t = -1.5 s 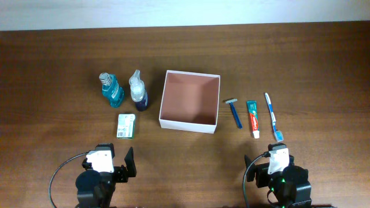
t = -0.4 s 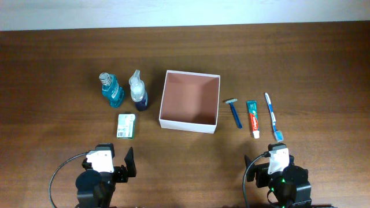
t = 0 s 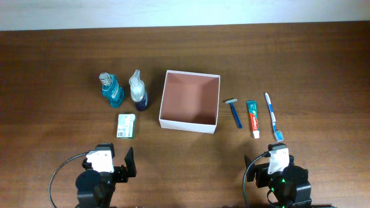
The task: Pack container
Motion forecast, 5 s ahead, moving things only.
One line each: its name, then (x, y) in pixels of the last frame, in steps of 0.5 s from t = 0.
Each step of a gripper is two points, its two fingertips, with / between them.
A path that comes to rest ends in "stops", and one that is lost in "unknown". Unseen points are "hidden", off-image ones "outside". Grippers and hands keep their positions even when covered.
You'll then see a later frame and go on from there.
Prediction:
teal mouthwash bottle: (112, 91) (112, 91) (112, 91) (112, 91) (112, 91) (111, 92) (132, 68) (173, 78) (208, 94) stops
robot's left gripper: (101, 151)/(130, 149) (105, 148)/(133, 148) (81, 109)/(115, 105) (87, 69)/(118, 68) (101, 84)/(118, 84) (105, 86)/(114, 86) (107, 50)/(120, 52) (193, 76)/(202, 81) (197, 80)/(220, 93) (141, 48)/(173, 56) (121, 86)/(148, 87)

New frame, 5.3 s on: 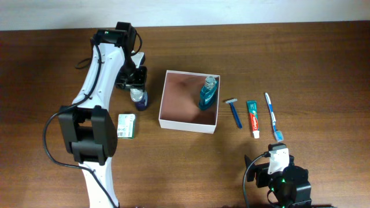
clear pump bottle: (138, 91) (155, 89) (172, 88) (185, 86) stops
green and white soap carton: (126, 126) hidden hidden hidden (126, 126) (126, 126) (126, 126) (127, 126) (133, 119) (150, 96) (165, 87)
robot's left gripper: (132, 90)/(142, 91) (132, 75)/(144, 76) (180, 75)/(191, 80) (174, 82)/(198, 92) (133, 77)/(165, 85) (107, 134)/(136, 132) (112, 131)/(139, 130) (117, 131)/(136, 130) (122, 130)/(136, 129) (119, 101)/(133, 101) (164, 93)/(176, 96)

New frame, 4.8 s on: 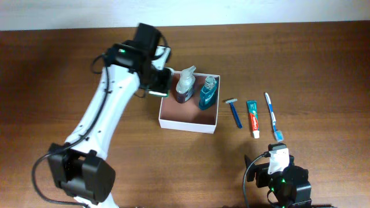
green and white soap carton: (161, 82) (172, 95) (184, 107) stops
blue razor: (234, 113) (234, 113) (234, 113) (234, 113) (234, 113) (234, 113) (234, 113) (235, 113) (237, 105) (240, 91) hidden
robot's left gripper: (154, 84)/(168, 87) (164, 97)/(180, 100) (148, 77)/(172, 79) (53, 63)/(94, 54) (35, 71)/(81, 62) stops
robot's right gripper: (245, 157)/(272, 151) (245, 157)/(272, 151) (245, 157)/(272, 151) (245, 157)/(272, 151) (238, 149)/(262, 140) (237, 146)/(259, 133) (236, 107)/(263, 110) (231, 119)/(243, 120) (237, 124)/(237, 124) (218, 117)/(219, 117) (187, 115)/(188, 115)

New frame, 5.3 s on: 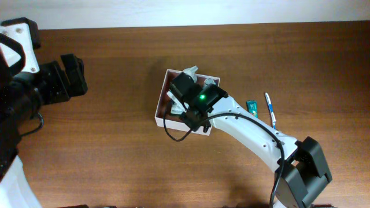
blue razor: hidden (190, 111) (190, 111) (190, 111) (190, 111) (190, 111) hidden hidden (194, 120) stops
red and green toothpaste tube: (253, 118) (253, 118) (253, 118) (254, 121) (255, 125) (253, 105) hidden (190, 121) stops
robot's right gripper: (192, 123)/(202, 111) (224, 103)/(248, 98) (245, 124)/(262, 128) (246, 126)/(256, 128) (252, 134)/(255, 135) (224, 114)/(225, 114) (193, 116)/(194, 115) (194, 122)/(207, 105) (256, 85)/(285, 85) (260, 106)/(283, 110) (266, 114)/(271, 115)

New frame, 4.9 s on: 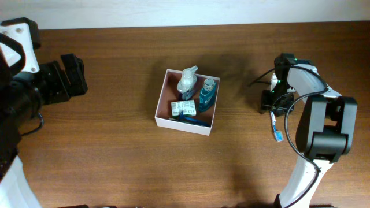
blue and white toothbrush: (273, 118) (267, 117) (267, 117) (268, 118) (269, 118) (270, 115) (237, 105) hidden (186, 111) (186, 114) (186, 116)
robot's right gripper: (263, 113)/(274, 115) (265, 112)/(266, 112) (245, 101)/(248, 100) (256, 108)/(276, 112) (263, 120)/(270, 122) (267, 123)/(267, 123) (242, 103)/(242, 103) (186, 112)/(186, 112) (179, 116)/(187, 93) (181, 112)/(208, 88) (198, 90)/(229, 74)

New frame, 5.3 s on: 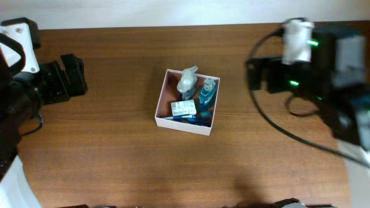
robot's left gripper: (34, 72)/(81, 62) (34, 72)/(81, 62) (34, 72)/(81, 62) (34, 72)/(81, 62) (34, 72)/(81, 62) (30, 81)/(78, 72) (63, 125)/(105, 124) (97, 148)/(128, 149) (104, 148)/(133, 149) stops
robot's right gripper: (250, 66)/(287, 61) (268, 131)/(301, 127) (251, 152)/(279, 147) (245, 157)/(271, 154) stops

